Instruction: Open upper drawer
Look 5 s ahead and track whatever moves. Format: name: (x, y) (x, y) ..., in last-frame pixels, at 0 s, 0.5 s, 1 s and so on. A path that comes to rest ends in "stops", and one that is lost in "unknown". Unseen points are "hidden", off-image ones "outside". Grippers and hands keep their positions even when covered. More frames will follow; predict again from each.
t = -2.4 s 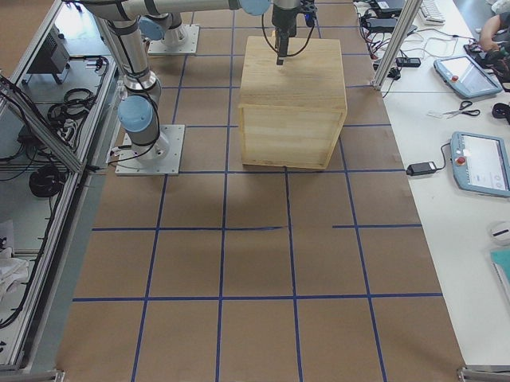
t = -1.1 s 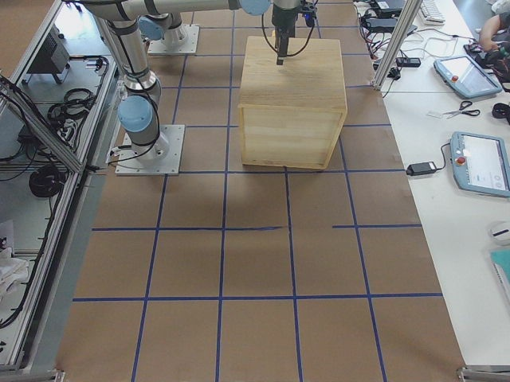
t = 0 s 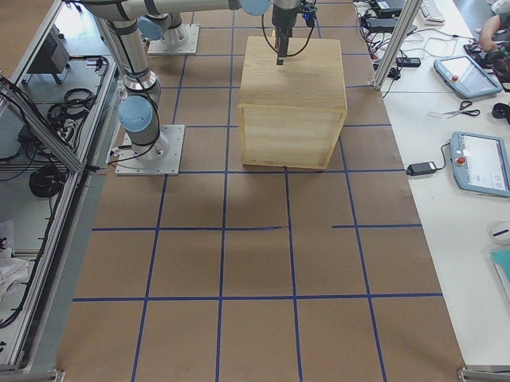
wooden upper drawer: hidden hidden (292, 72) (293, 67) (293, 57) (293, 49) stops

